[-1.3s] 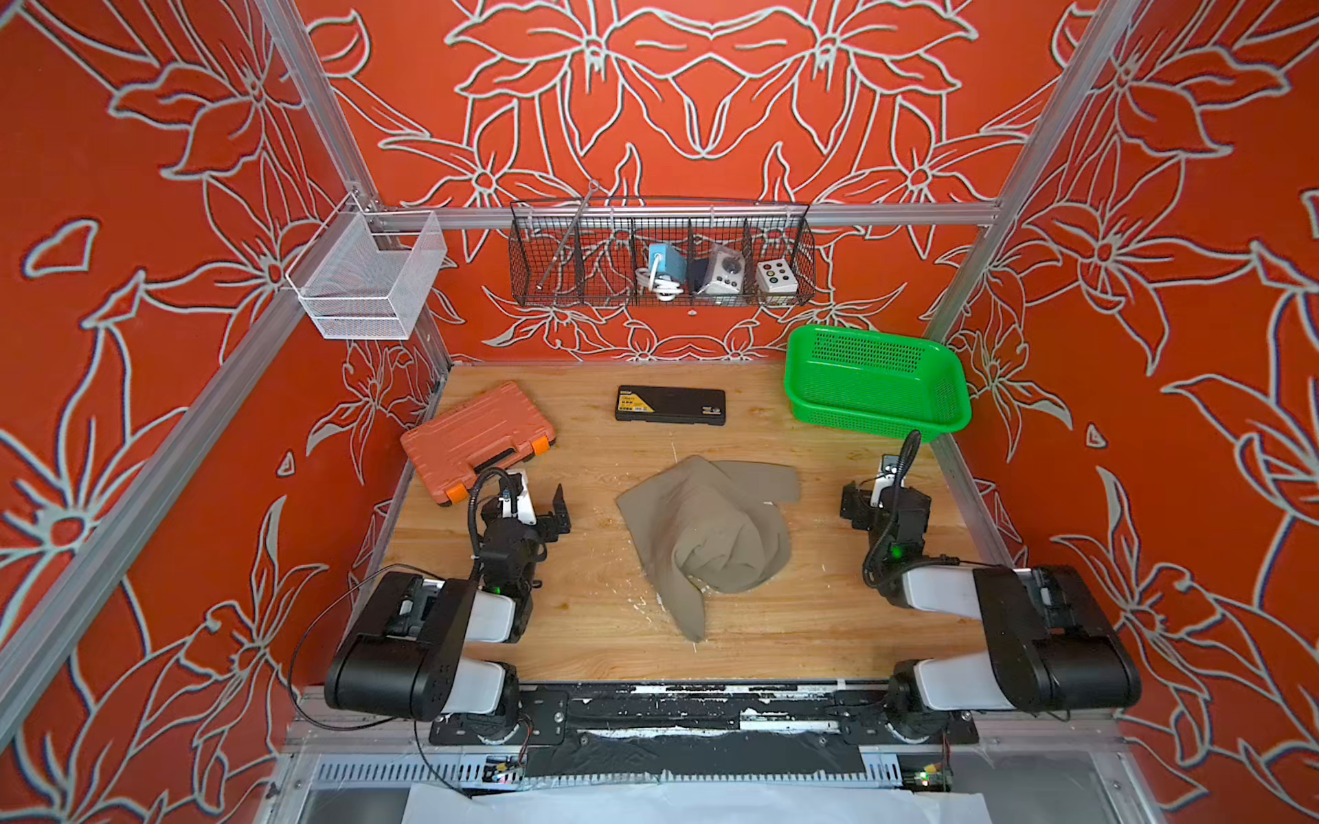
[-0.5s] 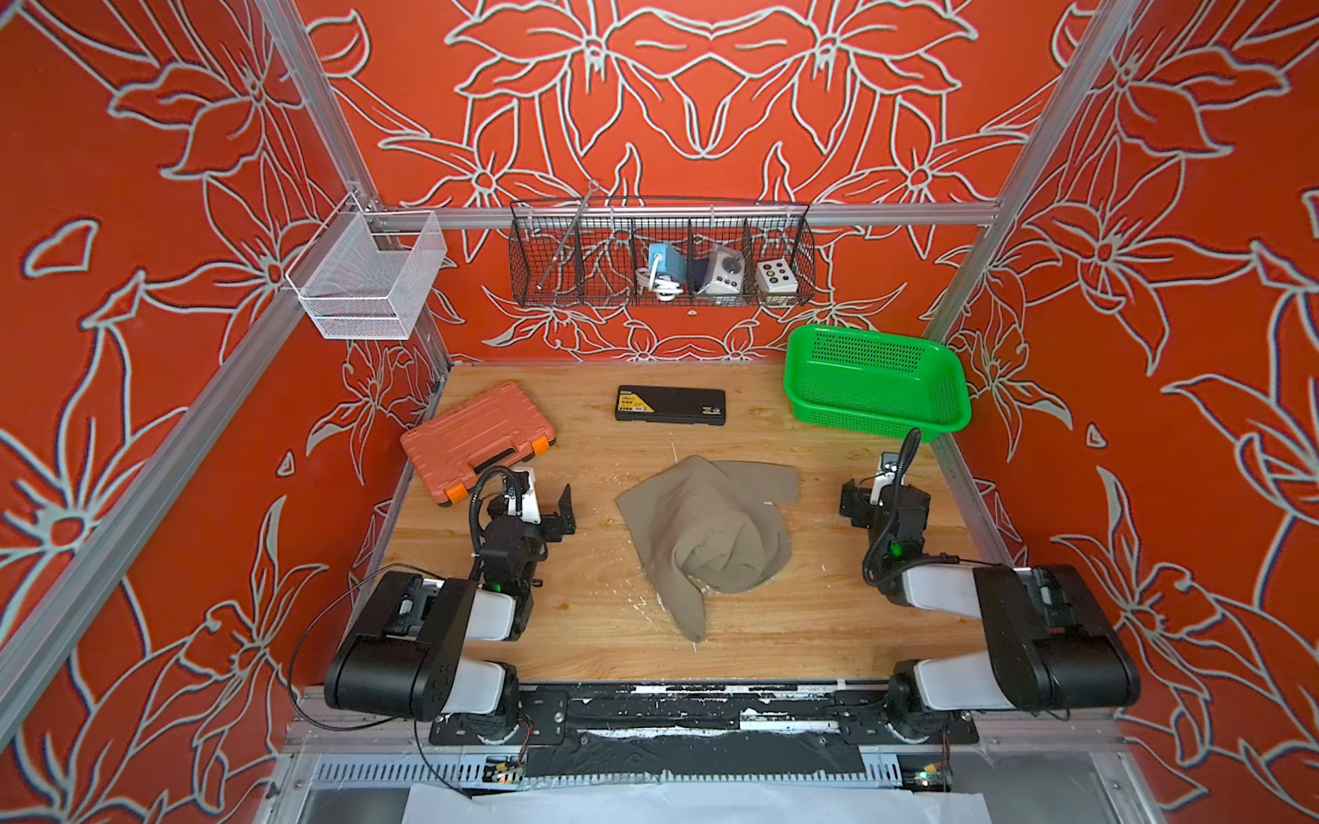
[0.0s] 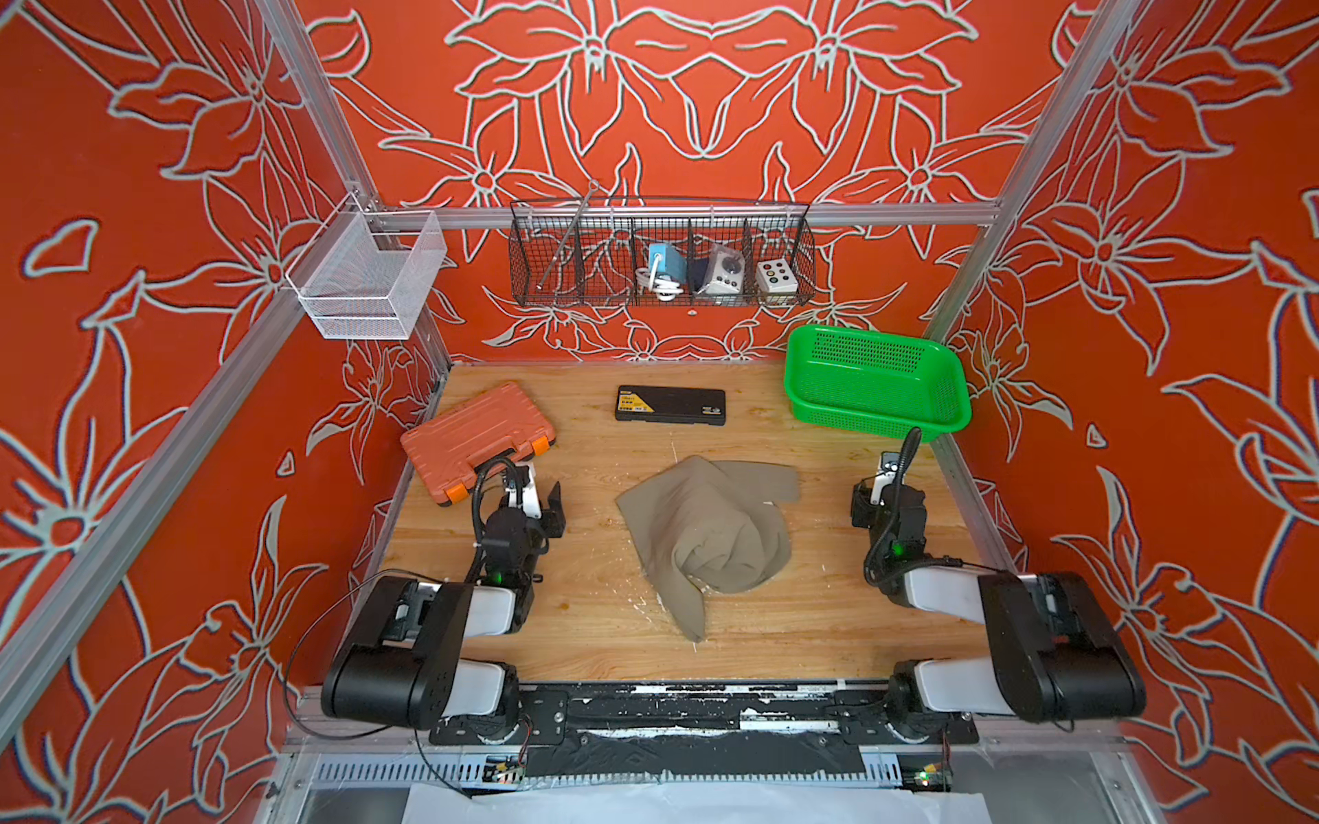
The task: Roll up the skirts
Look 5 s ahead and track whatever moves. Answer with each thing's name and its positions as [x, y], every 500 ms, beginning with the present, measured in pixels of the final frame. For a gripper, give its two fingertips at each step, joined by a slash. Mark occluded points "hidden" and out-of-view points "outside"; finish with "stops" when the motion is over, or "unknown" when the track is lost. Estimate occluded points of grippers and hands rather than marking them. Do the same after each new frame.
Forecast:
khaki brown skirt: [705, 531] [705, 531] [705, 531] [705, 531] [706, 531] [687, 507] [663, 461] [668, 427] [656, 439] [693, 439] [819, 423]
robot's left gripper: [527, 484]/[557, 484] [586, 422]/[618, 431] [632, 468]/[662, 470] [619, 489]/[649, 489] [629, 495]/[633, 495] [649, 399]/[651, 399] [661, 369]/[662, 370] [654, 303]/[655, 303] [615, 377]/[617, 378] [707, 324]/[708, 325] [862, 298]/[864, 299]
robot's right gripper: [864, 481]/[898, 485] [838, 451]/[864, 453] [794, 494]/[821, 489] [783, 506]/[809, 501] [783, 508]/[809, 502] [744, 537]/[767, 521] [693, 542]/[722, 518] [757, 456]/[786, 461] [729, 454]/[748, 463] [755, 459]/[778, 458] [822, 481]/[858, 486]

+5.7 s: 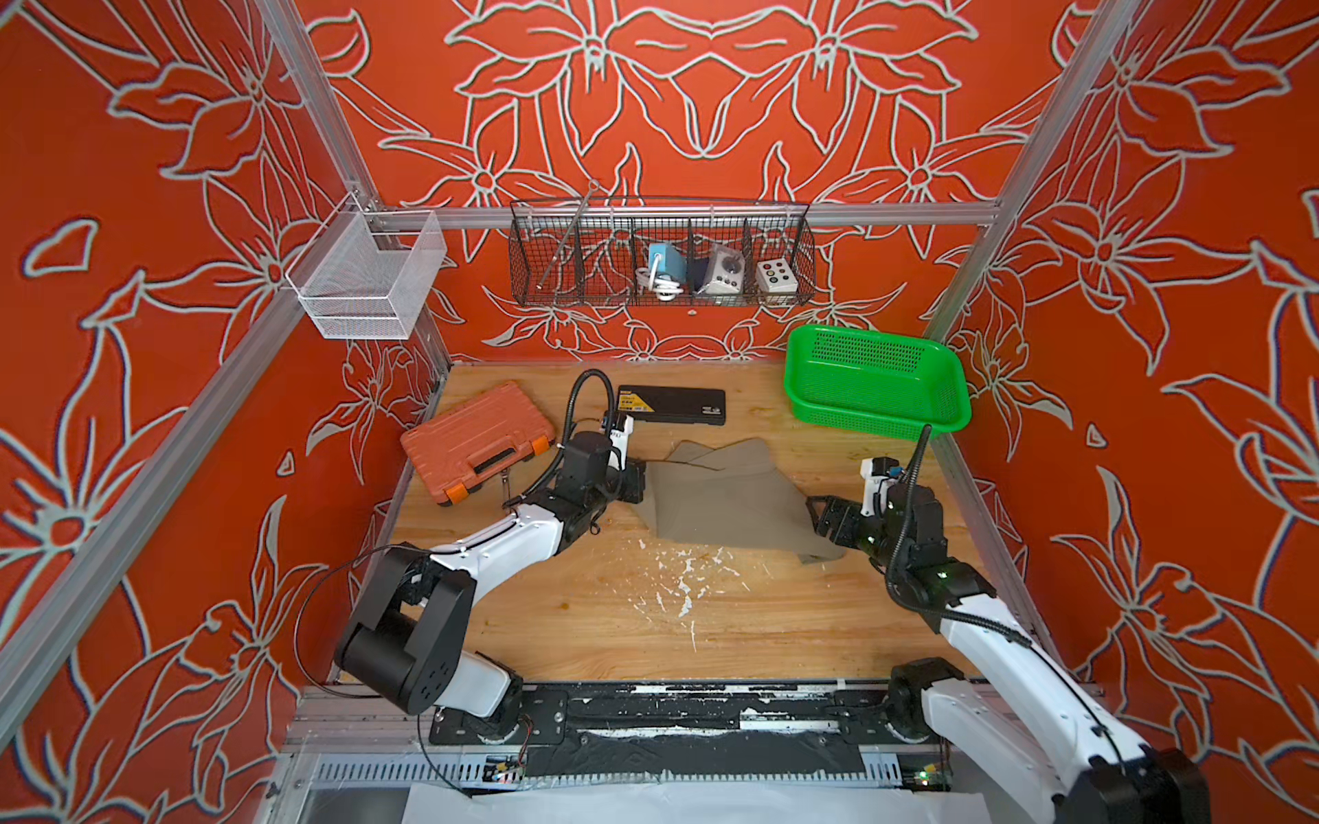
khaki brown skirt: [730, 501] [730, 501] [730, 501] [720, 486] [695, 450] [702, 418] [710, 412] [697, 509] [698, 532] [689, 528] [684, 525]
robot's left gripper: [643, 462]/[644, 463] [625, 451]/[627, 451] [619, 450]/[620, 450] [609, 449]/[611, 449] [588, 405]/[589, 406] [610, 359]/[612, 360] [595, 390]/[597, 391] [637, 579]/[638, 580] [630, 582]/[631, 582] [586, 547]/[588, 547] [561, 543]/[581, 537]
robot's right gripper: [809, 500]/[844, 509] [770, 458]/[801, 463] [747, 459]/[772, 466] [755, 438]/[756, 438] [832, 364]/[834, 364] [788, 323]/[790, 323] [809, 316]/[810, 316] [824, 505]/[825, 505] [814, 500]/[816, 500] [753, 432]/[754, 432] [719, 426]/[731, 430]

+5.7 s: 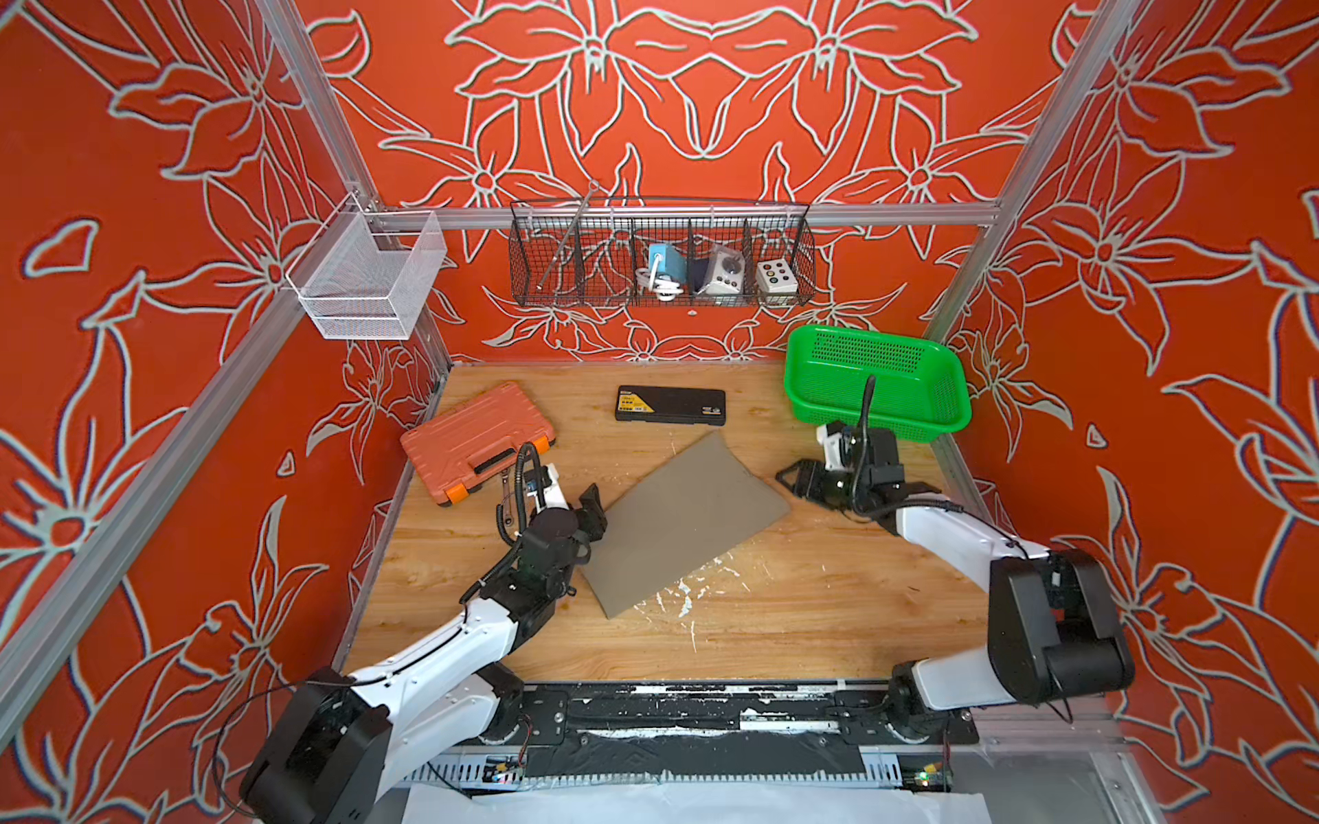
khaki brown skirt: [678, 521] [678, 521] [714, 505] [734, 495] [736, 494] [736, 494] [737, 493] [741, 490] [745, 487] [752, 477] [758, 466]
robot's left gripper: [563, 494]/[595, 485] [586, 447]/[627, 451] [607, 442]/[646, 459] [666, 485]/[689, 520] [632, 455]/[663, 478] [591, 432]/[629, 444] [585, 444]/[624, 456] [585, 453]/[624, 471] [675, 526]/[687, 574] [693, 538]/[696, 583] [710, 532]/[708, 571]
robot's right gripper: [776, 475]/[794, 484] [767, 507]/[781, 518] [786, 479]/[788, 480] [806, 431]/[826, 442] [743, 555]/[780, 539] [711, 605]/[740, 565] [693, 577]/[717, 549] [708, 566]/[710, 563] [714, 570]/[716, 569] [716, 540]/[718, 539] [722, 519]/[724, 519]

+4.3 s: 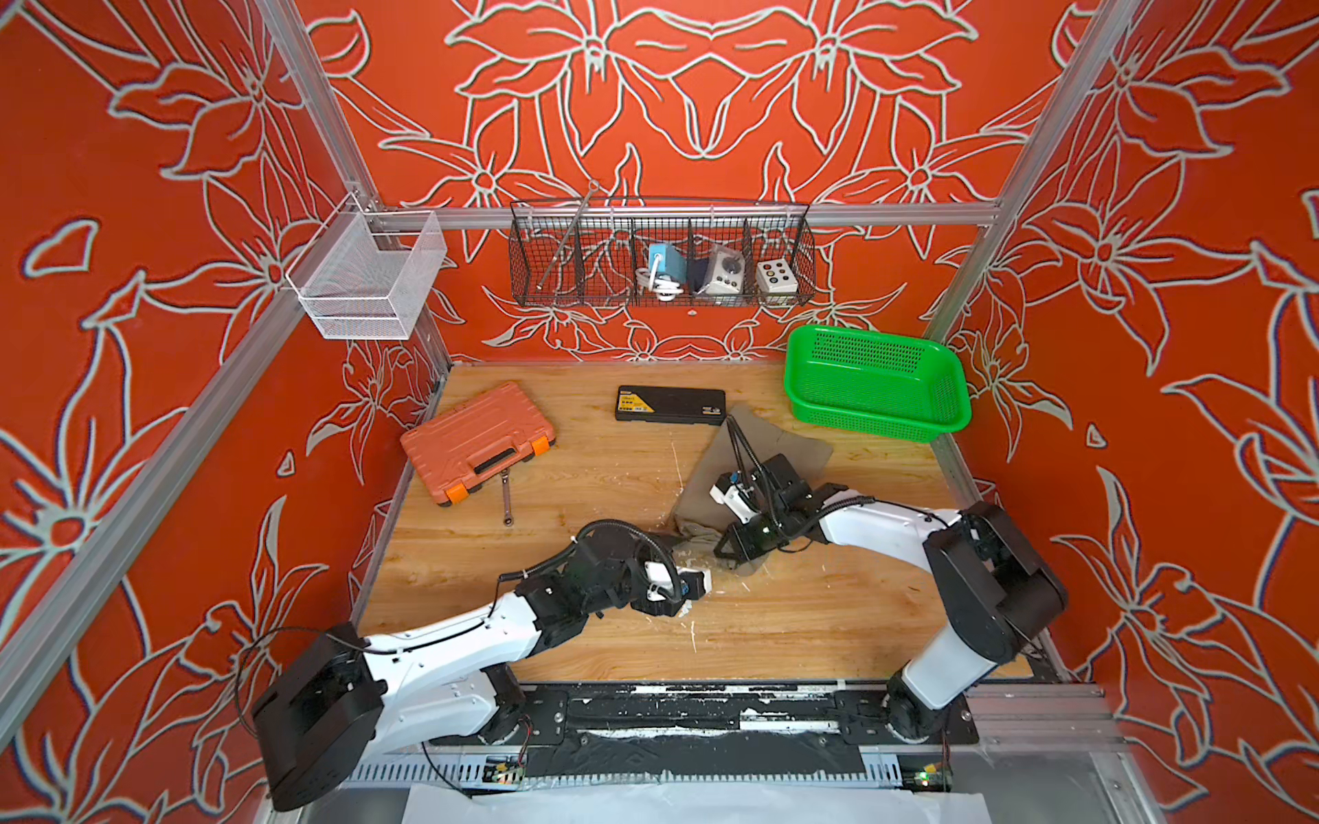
khaki brown skirt: [748, 482] [756, 470] [760, 462] [763, 458] [761, 461] [753, 476] [750, 483] stops
robot's left gripper: [690, 540]/[694, 586] [700, 539]/[700, 581] [712, 504]/[712, 541] [719, 492]/[718, 525] [722, 510]/[722, 513] [704, 527]/[704, 530] stops
robot's right gripper: [717, 553]/[719, 552] [721, 526]/[723, 526] [724, 518]/[726, 519] [725, 520]/[727, 521] [728, 517]/[734, 522] [768, 522]/[796, 517] [744, 571]/[775, 535] [726, 571]/[752, 530] [717, 560]/[743, 520] [717, 564]/[737, 530] [720, 545]/[723, 540]

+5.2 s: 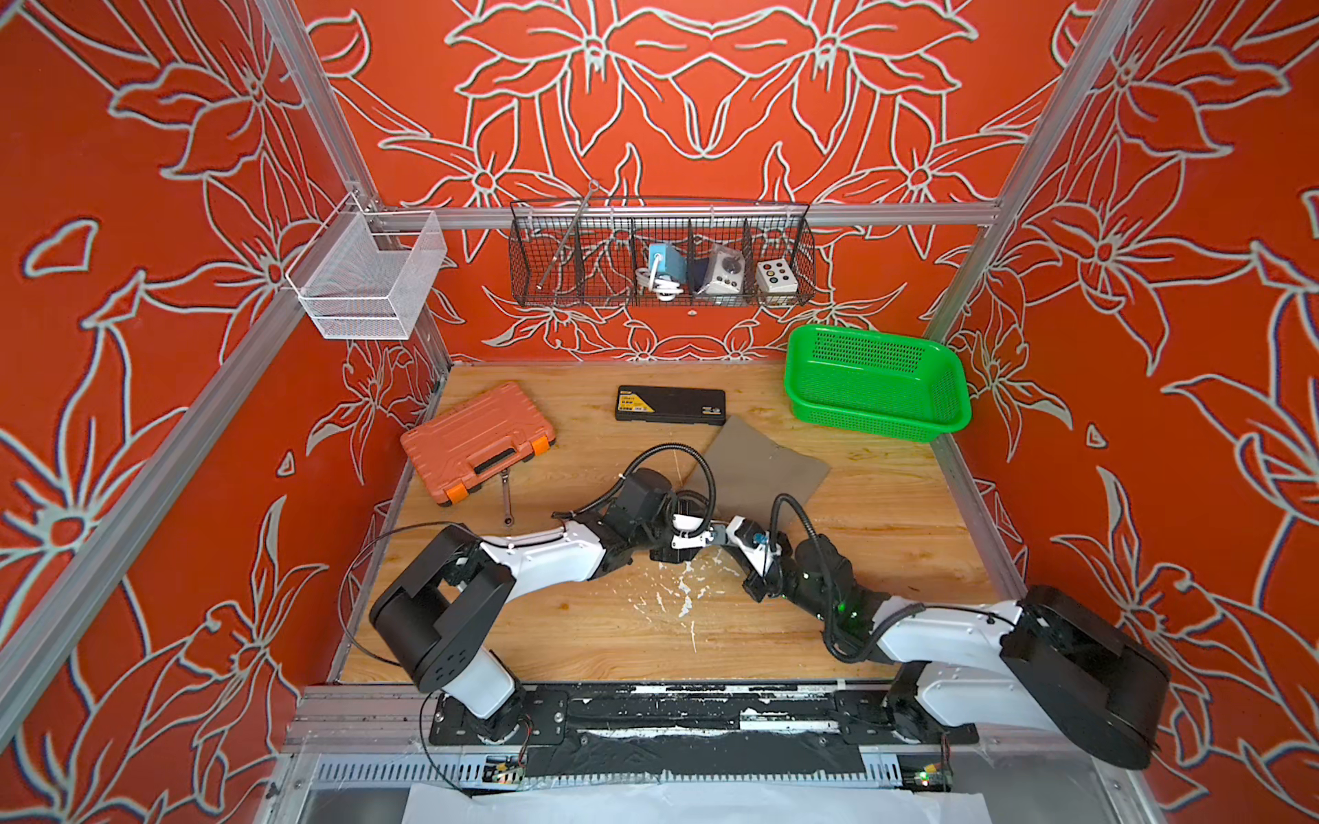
robot's right gripper: [722, 540]/[725, 536] [729, 516]/[732, 515] [749, 524]/[753, 524] [753, 524]/[757, 524] [759, 521]/[775, 520] [756, 539]/[778, 520] [724, 570]/[742, 544] [716, 553]/[735, 529] [717, 553]/[737, 530] [710, 565]/[730, 539] [709, 556]/[725, 540]

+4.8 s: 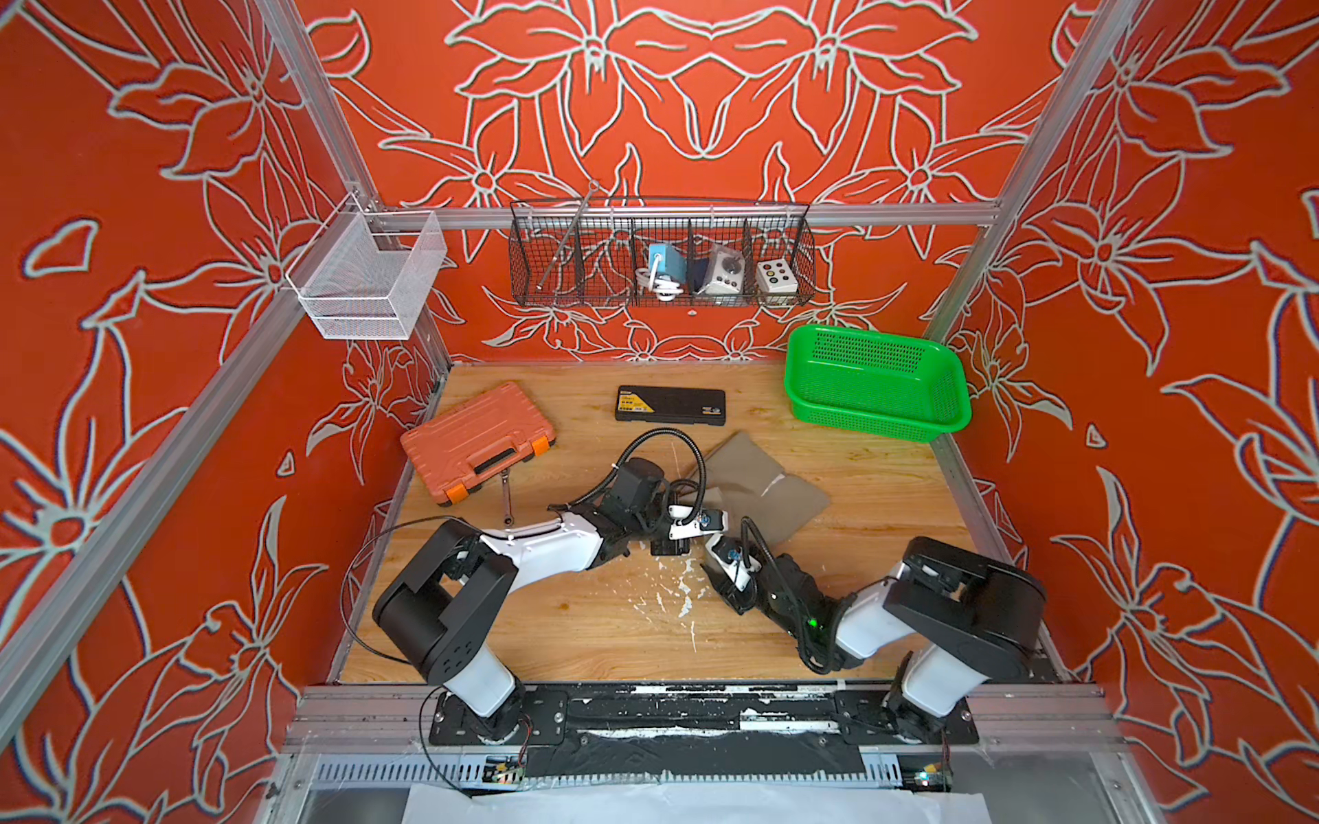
khaki brown skirt: [752, 494] [741, 501] [730, 508] [719, 515] [723, 510] [725, 509] [733, 512] [744, 517] [761, 523] [777, 529] [781, 527]
robot's left gripper: [707, 524]/[707, 526] [705, 524]/[705, 526] [681, 495]/[688, 531] [683, 503]/[688, 539] [682, 523]/[683, 559] [686, 527]/[683, 560] [695, 535]/[695, 537] [714, 561]/[713, 563] [733, 560]/[733, 562] [743, 537]/[743, 538] [748, 540]/[749, 542]
robot's right gripper: [703, 565]/[722, 542] [720, 541]/[723, 538] [717, 554]/[720, 551] [722, 566]/[724, 564] [724, 545]/[726, 545] [732, 552]/[734, 552] [739, 555]/[743, 555] [775, 548]/[794, 544] [791, 549]/[818, 542] [797, 560]/[824, 569] [792, 559]/[820, 587]

